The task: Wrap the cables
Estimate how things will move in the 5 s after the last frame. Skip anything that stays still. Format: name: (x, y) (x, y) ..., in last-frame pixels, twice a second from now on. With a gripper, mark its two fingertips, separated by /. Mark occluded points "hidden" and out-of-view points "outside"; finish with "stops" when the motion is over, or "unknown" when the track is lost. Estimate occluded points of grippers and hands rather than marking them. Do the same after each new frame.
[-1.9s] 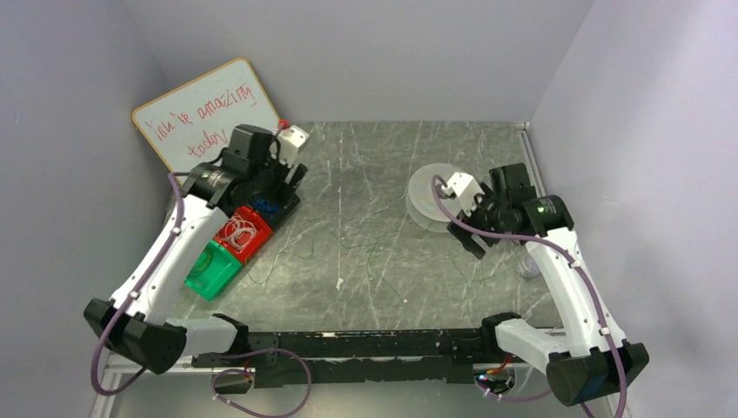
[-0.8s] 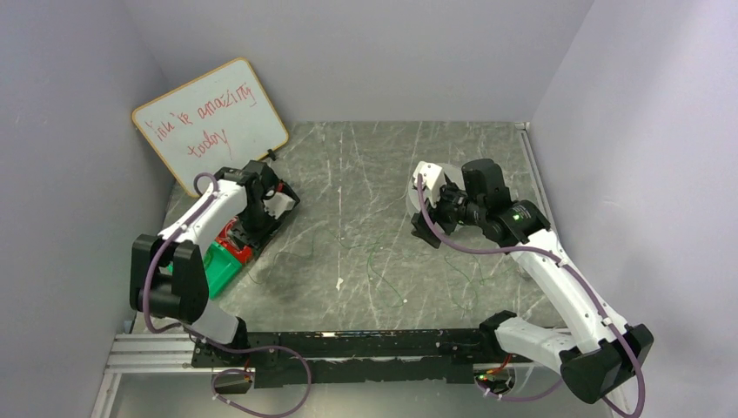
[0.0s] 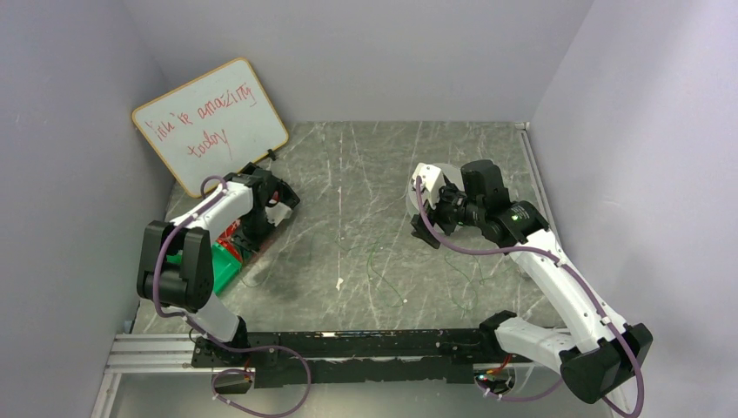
thin green cable: (382, 264) (391, 261) (406, 259) (409, 259) (413, 259) (416, 259) (421, 259) (426, 259) (426, 259) (428, 260) (428, 264)
robot's left gripper: (246, 261)/(247, 262) (259, 222)/(259, 222) (330, 201)/(330, 201) (367, 218)/(367, 218) (370, 220)/(370, 220) (355, 180)/(355, 180) (365, 161)/(365, 161) (373, 164)/(373, 164) (377, 171)/(377, 171) (359, 158)/(383, 184) (355, 137)/(376, 160)
robot's right gripper: (412, 232)/(426, 203) (407, 232)/(419, 202) (392, 212)/(402, 179) (385, 223)/(391, 193) (382, 222)/(389, 197) (400, 170)/(413, 163) (392, 143)/(392, 155) (379, 152)/(379, 163) (379, 156)/(379, 157) (404, 150)/(404, 150) (406, 186)/(406, 186)

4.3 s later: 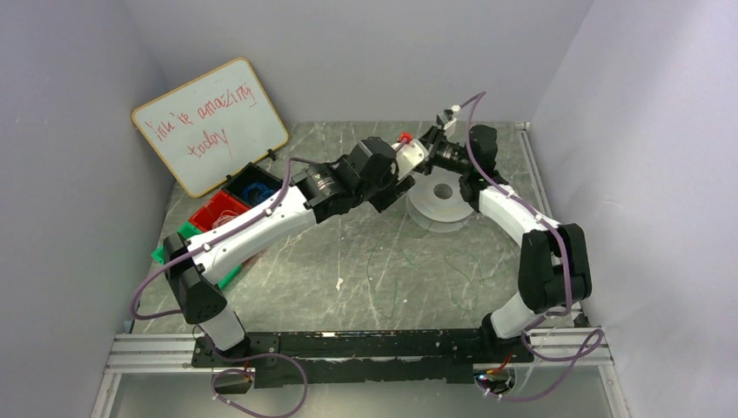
robot's left gripper: (370, 168)/(389, 190) (335, 125)/(362, 147) (379, 169)/(392, 186) (400, 196)/(407, 214) (406, 211)/(407, 212) (410, 213)/(410, 213) (412, 209)/(412, 209) (416, 209)/(416, 209) (413, 206)/(413, 206) stops
robot's right gripper: (389, 154)/(389, 154) (410, 166)/(410, 166) (409, 203)/(409, 203) (409, 212)/(409, 212) (410, 214)/(410, 214) (411, 213)/(411, 213) (412, 212)/(412, 212) (410, 212)/(410, 212) (420, 214)/(424, 202) (419, 210)/(424, 198) (419, 200)/(421, 195)

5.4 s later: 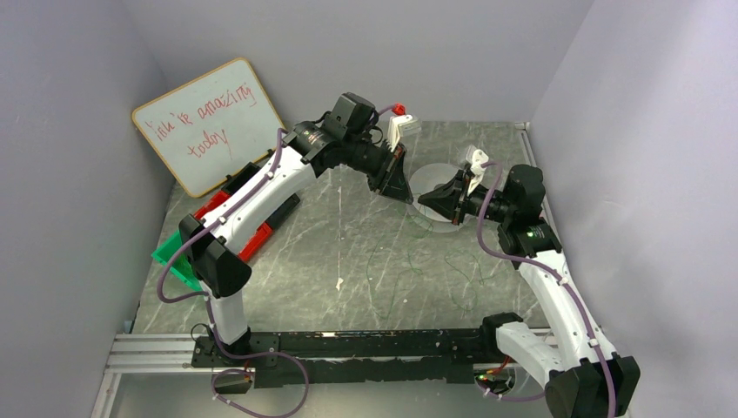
robot's left gripper: (412, 201)/(412, 202) (370, 153)/(385, 168) (378, 159)/(398, 175) (407, 162)/(424, 179) (427, 184)/(432, 192) (425, 182)/(428, 187) (426, 184)/(429, 190) (425, 190)/(425, 190) (427, 190)/(427, 191) stops
robot's right gripper: (419, 198)/(419, 198) (432, 192)/(432, 192) (445, 189)/(445, 189) (441, 195)/(441, 195) (436, 198)/(436, 198) stops

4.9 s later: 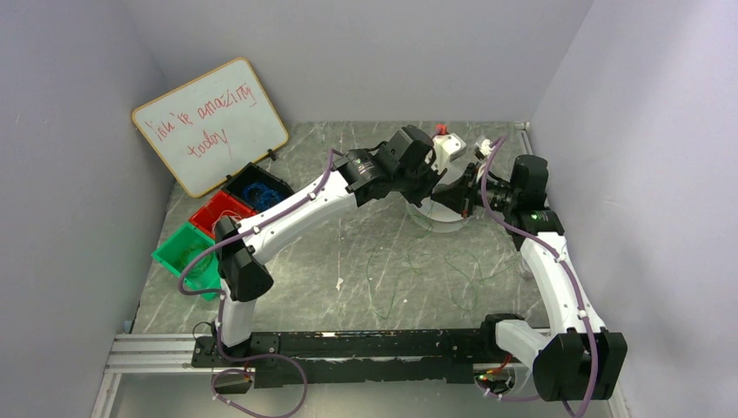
translucent white spool: (442, 197) (442, 197) (442, 197) (442, 197) (443, 195) (446, 191) (446, 188) (406, 175) (353, 184) (358, 189) (361, 210)
robot's left gripper: (430, 194)/(430, 194) (409, 173)/(429, 192) (393, 167)/(409, 194) (399, 176)/(402, 204) (418, 186)/(417, 213) (427, 189)/(426, 210) (426, 184)/(427, 185) (377, 170)/(377, 170) (328, 172)/(328, 173) (327, 172)/(327, 172) (329, 207)/(329, 207)
robot's right gripper: (432, 195)/(432, 195) (447, 188)/(447, 188) (490, 178)/(490, 178) (502, 178)/(502, 178) (500, 180)/(500, 180) (500, 180)/(500, 180) (499, 180)/(499, 180) (485, 169)/(485, 169) (448, 180)/(448, 180) (413, 200)/(413, 200) (411, 207)/(411, 207)

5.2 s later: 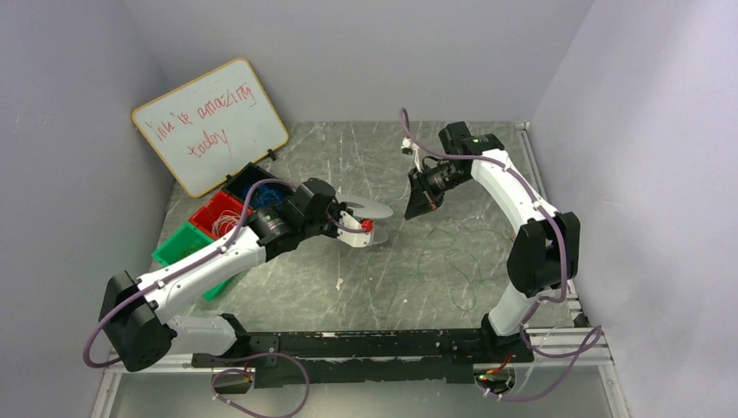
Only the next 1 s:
robot's right gripper: (406, 217)/(406, 217) (401, 230)/(401, 230) (395, 234)/(395, 234)

